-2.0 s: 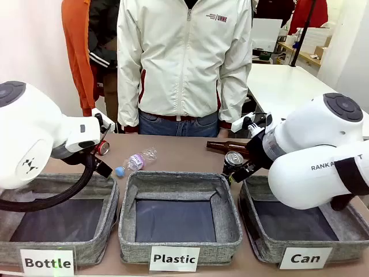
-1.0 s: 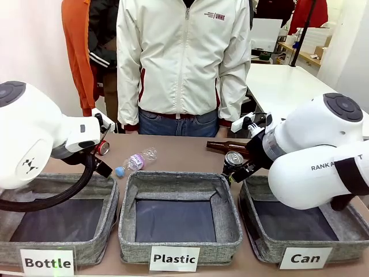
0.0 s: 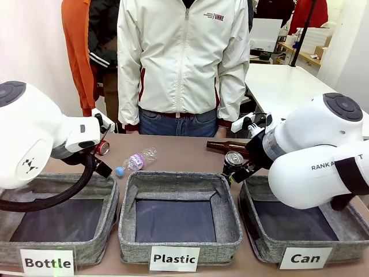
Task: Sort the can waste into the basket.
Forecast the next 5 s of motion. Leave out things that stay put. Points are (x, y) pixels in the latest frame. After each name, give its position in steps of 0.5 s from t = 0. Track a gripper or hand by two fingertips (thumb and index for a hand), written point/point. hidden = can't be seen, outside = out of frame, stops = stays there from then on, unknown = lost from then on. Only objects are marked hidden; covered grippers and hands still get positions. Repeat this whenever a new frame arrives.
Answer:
small plastic bottle with blue cap: (137, 162) (137, 162) (137, 162) (137, 162) (137, 162) (137, 162) (143, 151) (153, 141) (159, 169) (172, 219) (172, 218)
hand on the left: (137, 143)/(133, 152) (138, 142)/(134, 151) (138, 141)/(134, 150) (138, 140)/(134, 149) (153, 122)/(150, 129) (150, 154)/(126, 163) (149, 148)/(132, 161) (151, 131)/(140, 156) (155, 135)/(140, 164) (156, 132)/(149, 166) (171, 128)/(166, 139)
hand on the right: (216, 140)/(219, 149) (214, 138)/(217, 148) (214, 138)/(217, 147) (214, 138)/(217, 147) (214, 138)/(217, 147) (214, 137)/(217, 147) (215, 138)/(218, 147) (215, 138)/(218, 147) (216, 137)/(219, 147) (220, 137)/(223, 147) (228, 138)/(231, 148)
robot's left gripper: (108, 175)/(88, 162) (109, 183)/(89, 169) (52, 170)/(40, 166) outside outside outside/(4, 141) outside/(1, 140) stops
robot's right gripper: (253, 164)/(234, 178) (283, 159)/(262, 169) (327, 145)/(318, 131) (362, 146)/outside outside outside outside (355, 168)/(358, 152) (293, 165)/(289, 167) (272, 160)/(264, 166) (272, 163)/(267, 172)

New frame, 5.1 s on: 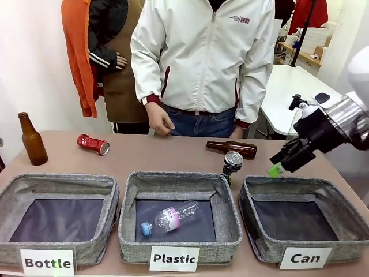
brown glass bottle: (232, 149) (232, 149) (232, 149) (232, 149) (232, 149) (232, 149) (220, 136) (203, 127) (181, 125) (146, 130) (98, 144)
hand on the left: (174, 128)/(169, 134) (144, 137)/(140, 146) (139, 139)/(135, 148) (135, 140)/(131, 149) (142, 141)/(137, 150) (144, 140)/(139, 149) (147, 138)/(143, 147) (156, 132)/(153, 144) (173, 118)/(172, 137) (157, 122)/(138, 134) (113, 135)/(91, 140)
hand on the right: (230, 138)/(232, 148) (208, 136)/(211, 145) (207, 136)/(210, 144) (208, 135)/(211, 144) (205, 123)/(205, 128) (227, 140)/(224, 154) (215, 129)/(214, 143) (204, 119)/(201, 135) (193, 111)/(185, 131) (194, 112)/(182, 123) (206, 133)/(210, 137)
robot's left gripper: outside/(1, 140) outside/(1, 141) outside/(1, 141) outside/(1, 141) outside/(1, 141) outside/(1, 140) outside/(1, 140) outside/(1, 140) outside/(1, 140) outside/(1, 141) outside
robot's right gripper: (273, 163)/(271, 173) (265, 152)/(279, 171) (244, 148)/(256, 167) (233, 156)/(245, 173) (229, 157)/(241, 175) (288, 139)/(300, 160) (365, 168)/outside outside (353, 152)/(349, 156) (293, 145)/(295, 162) (273, 139)/(276, 155)

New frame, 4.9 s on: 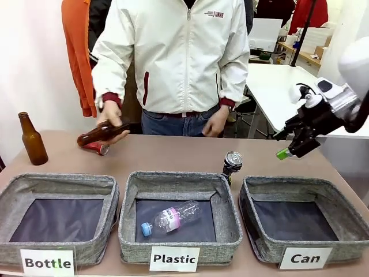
brown glass bottle: (104, 133) (77, 190) (65, 213) (57, 218) (43, 225) (39, 227) stops
crushed black can: (232, 168) (232, 168) (232, 168) (232, 168) (232, 168) (231, 168) (230, 168) (229, 167) (229, 164) (233, 158) (259, 155)
hand on the left: (119, 125)/(97, 128) (89, 177)/(66, 191) (82, 183)/(63, 197) (123, 137)/(116, 145) (135, 136)/(131, 145) (136, 140)/(132, 149) (136, 142)/(132, 151) (137, 143)/(132, 152) (140, 144)/(135, 153) (145, 144)/(141, 153) (150, 143)/(145, 152)
hand on the right: (204, 132)/(208, 137) (214, 134)/(218, 137) (217, 135)/(221, 138) (211, 137)/(215, 144) (205, 137)/(209, 146) (205, 136)/(210, 146) (207, 136)/(211, 145) (209, 136)/(213, 144) (220, 132)/(226, 140) (238, 125)/(246, 132) (270, 127)/(281, 127)
robot's right gripper: (275, 140)/(278, 156) (261, 143)/(266, 160) (256, 151)/(264, 168) (245, 153)/(252, 169) (236, 157)/(243, 172) (233, 160)/(240, 175) (224, 164)/(233, 178) (220, 171)/(222, 174) (219, 170)/(223, 174) (222, 169)/(222, 169) (241, 156)/(241, 156)

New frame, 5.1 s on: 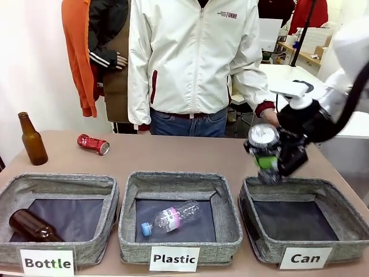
small plastic bottle with blue cap: (172, 218) (172, 218) (172, 218) (172, 218) (165, 213) (165, 203) stops
crushed black can: (266, 154) (289, 216) (321, 202) (359, 157) (339, 161) (339, 169) (330, 183) (321, 215) (321, 221) stops
large clear plastic bottle: hidden (291, 129) (245, 129) (202, 143) (179, 211) (182, 225) stops
hand on the left: (150, 143)/(146, 152) (152, 141)/(147, 151) (150, 140)/(145, 149) (145, 136)/(141, 145) (145, 134)/(140, 143) (145, 135)/(140, 144) (144, 138)/(139, 147) (140, 140)/(136, 149) (136, 141)/(132, 150) (135, 142)/(131, 151) (139, 142)/(135, 151)
hand on the right: (277, 128)/(288, 126) (288, 121)/(294, 128) (253, 122)/(235, 144) (210, 128)/(187, 157) (205, 134)/(173, 151) (207, 130)/(178, 142) (201, 127)/(192, 130) (208, 136)/(212, 145) (204, 136)/(208, 144) (205, 136)/(209, 145) (208, 136)/(212, 145)
robot's right gripper: (249, 167)/(249, 167) (279, 245)/(279, 245) (322, 225)/(322, 225) (352, 174)/(352, 174) (327, 178)/(327, 178) (327, 175)/(333, 190) (327, 171)/(335, 194) (321, 167)/(328, 190) (307, 171)/(317, 176) (317, 165)/(320, 148) (314, 167)/(317, 150)

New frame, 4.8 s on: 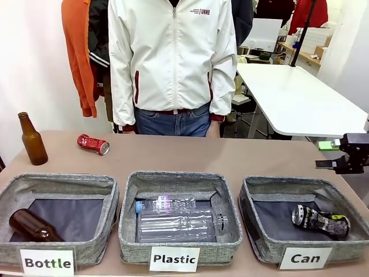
brown glass bottle: (33, 140) (33, 140) (33, 140) (33, 140) (33, 140) (41, 137) (79, 127) (97, 148) (87, 196) (76, 216) (67, 219)
hand on the left: (136, 143)/(132, 152) (144, 140)/(139, 149) (160, 133)/(155, 141) (114, 140)/(103, 144) (67, 146)/(50, 148) (49, 145)/(28, 143) (79, 122)/(70, 136) (102, 133)/(85, 158) (96, 170)/(81, 195) (97, 168)/(92, 185) (117, 143)/(115, 151)
hand on the right: (206, 136)/(210, 145) (210, 136)/(213, 145) (216, 140)/(219, 149) (218, 140)/(221, 149) (219, 140)/(222, 149) (220, 140)/(223, 149) (219, 140)/(222, 149) (220, 140)/(223, 149) (221, 137)/(225, 146) (219, 137)/(222, 146) (212, 138)/(216, 147)
robot's left gripper: outside outside outside outside (38, 121)/(36, 142) outside outside outside outside outside outside

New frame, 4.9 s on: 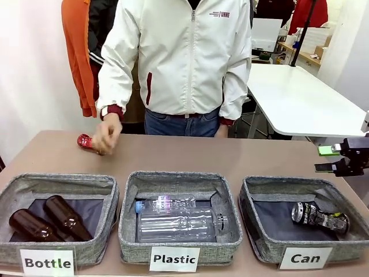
hand on the left: (110, 145)/(108, 154) (146, 133)/(142, 142) (139, 138)/(135, 147) (133, 141)/(129, 150) (134, 141)/(130, 150) (140, 141)/(135, 150) (147, 140)/(142, 149) (152, 140)/(147, 149) (154, 140)/(149, 149) stops
hand on the right: (214, 138)/(218, 147) (204, 139)/(208, 148) (203, 137)/(207, 146) (202, 136)/(206, 144) (204, 136)/(208, 144) (208, 136)/(212, 144) (214, 137)/(217, 145) (218, 138)/(221, 147) stops
robot's left gripper: outside (19, 127)/(5, 137) (80, 132)/(57, 134) (93, 129)/(71, 130) (94, 128)/(72, 128) (94, 128)/(73, 126) (87, 137)/(84, 126) (79, 134)/(94, 120) (83, 132)/(98, 118) (87, 149)/(102, 136) (88, 153)/(102, 142)

